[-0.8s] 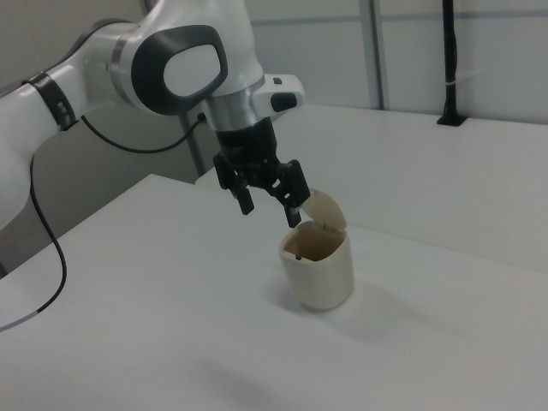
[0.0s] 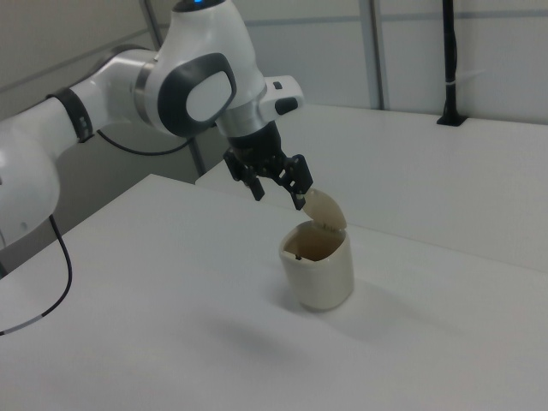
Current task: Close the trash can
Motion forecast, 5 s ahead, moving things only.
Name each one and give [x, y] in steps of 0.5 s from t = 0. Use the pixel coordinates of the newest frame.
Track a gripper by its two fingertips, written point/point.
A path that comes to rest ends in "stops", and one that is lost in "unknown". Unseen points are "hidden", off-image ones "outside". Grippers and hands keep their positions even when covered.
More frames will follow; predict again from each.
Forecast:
beige trash can lid: [322, 209] [322, 209] [322, 209] [320, 213] [317, 221] [314, 229] [313, 238] stops
gripper: [302, 206]/[264, 198] [321, 191]/[303, 186] [329, 181]/[329, 181] [325, 190]/[325, 190] [322, 199]/[321, 199] [317, 225]/[316, 225] [314, 242]/[314, 242] [315, 248]/[314, 247] [314, 249]/[314, 249] [313, 247]/[313, 247] [302, 230]/[298, 229]

